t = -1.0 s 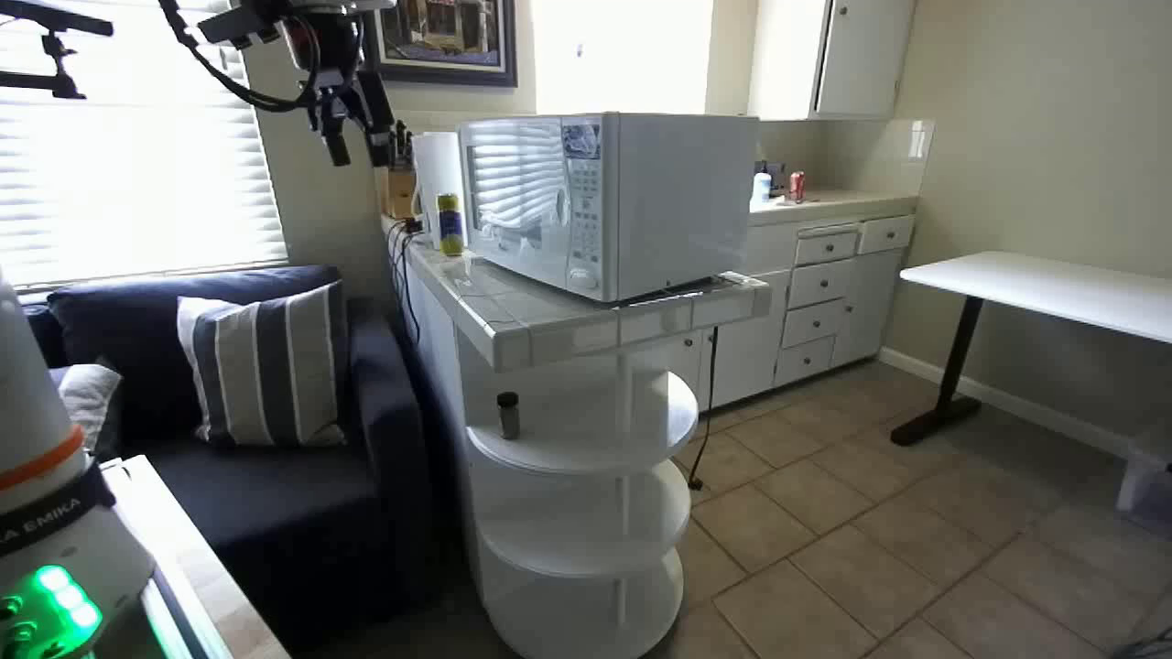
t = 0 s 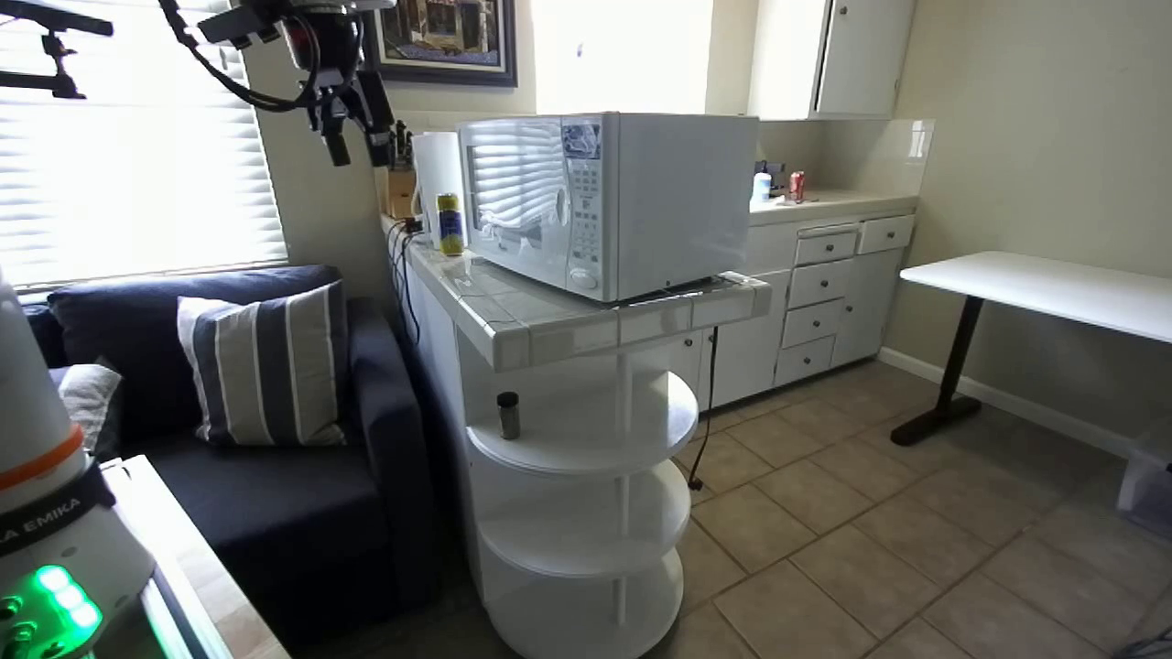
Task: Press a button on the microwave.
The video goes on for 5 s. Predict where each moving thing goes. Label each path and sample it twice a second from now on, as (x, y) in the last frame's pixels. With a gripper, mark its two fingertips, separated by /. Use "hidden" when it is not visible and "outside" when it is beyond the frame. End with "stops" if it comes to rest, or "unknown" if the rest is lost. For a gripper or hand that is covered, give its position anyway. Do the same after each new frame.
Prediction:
gripper: (384, 166)/(347, 167) (438, 179)/(412, 175) (490, 216)/(477, 209) (525, 217)/(522, 216) (550, 217)/(549, 217) (561, 226)/(561, 226) (569, 229)/(569, 229) (575, 229)/(575, 229) stops

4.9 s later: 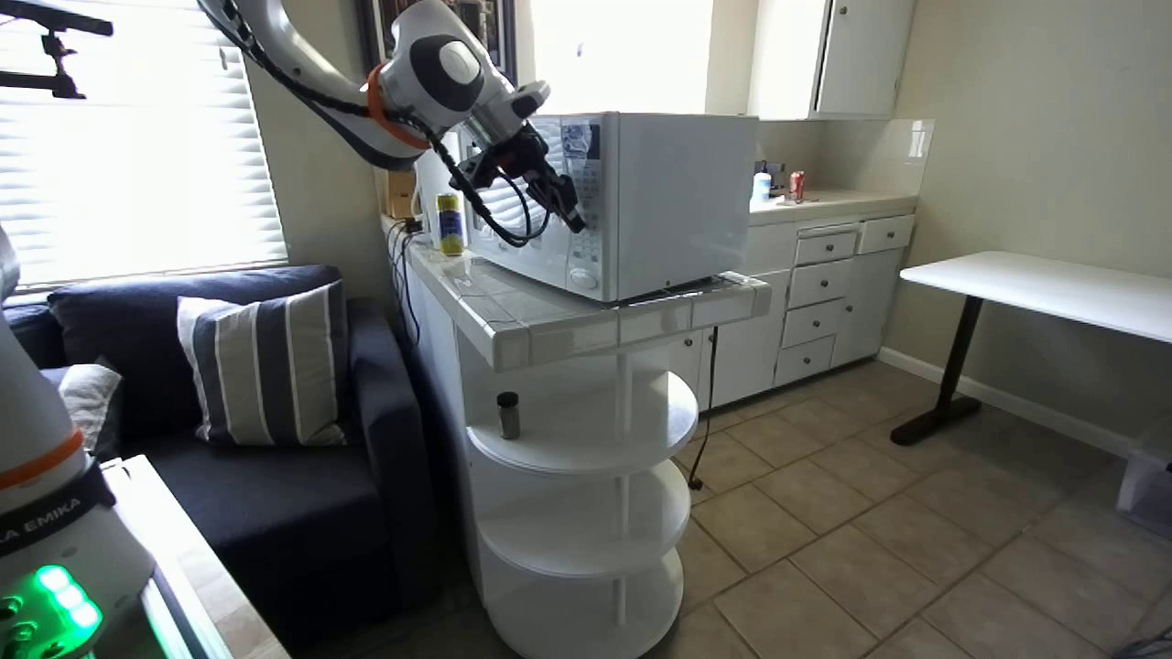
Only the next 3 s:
gripper: (581, 229)/(580, 229) (582, 229)/(581, 229) (582, 229)/(582, 229) (578, 236)/(577, 236) (510, 267)/(509, 266) (453, 181)/(449, 178) (467, 121)/(456, 120)

